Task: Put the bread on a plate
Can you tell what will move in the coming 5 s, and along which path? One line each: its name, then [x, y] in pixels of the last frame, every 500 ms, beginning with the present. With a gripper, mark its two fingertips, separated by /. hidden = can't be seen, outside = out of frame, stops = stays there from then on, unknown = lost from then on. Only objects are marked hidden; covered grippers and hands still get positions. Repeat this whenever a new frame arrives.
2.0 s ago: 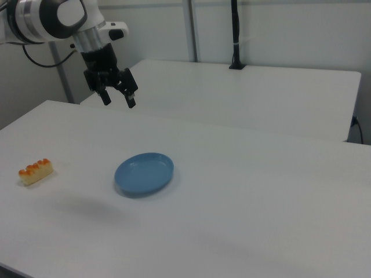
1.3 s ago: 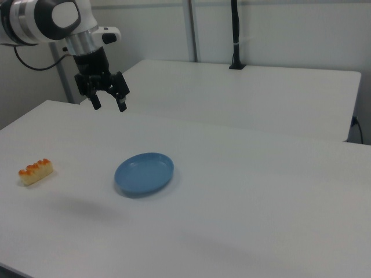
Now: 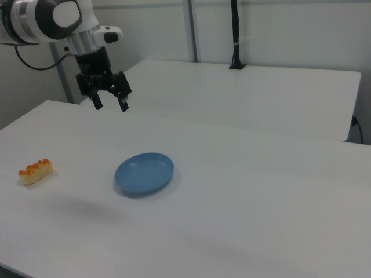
yellow bread with orange top: [36, 172] [36, 172] [36, 172] [36, 172] [36, 172] [36, 172] [36, 172] [37, 170] [38, 168] [46, 160] [76, 137]
gripper: [124, 110]/[100, 109] [138, 106]/[112, 106] [133, 110]/[106, 108] [90, 113]/[66, 107] [44, 135]/[28, 127] [34, 160]/[23, 150] [29, 168]/[18, 160] [37, 176]/[28, 167] [38, 177]/[31, 171] [42, 166]/[37, 162] [76, 140]/[71, 137]

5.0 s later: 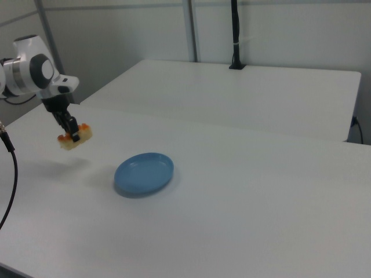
yellow bread with orange top: [75, 137] [97, 136] [118, 135] [133, 138] [136, 152] [136, 163] [135, 169] [134, 172] stops
gripper: [76, 141]/[71, 137] [105, 130]/[99, 128] [129, 131]/[123, 129] [136, 142]/[129, 140] [140, 155]/[132, 154] [141, 165]/[132, 163] [144, 165]/[127, 161] [147, 158]/[129, 154] [136, 120]/[115, 115] [147, 100]/[118, 98] [153, 94]/[125, 92]

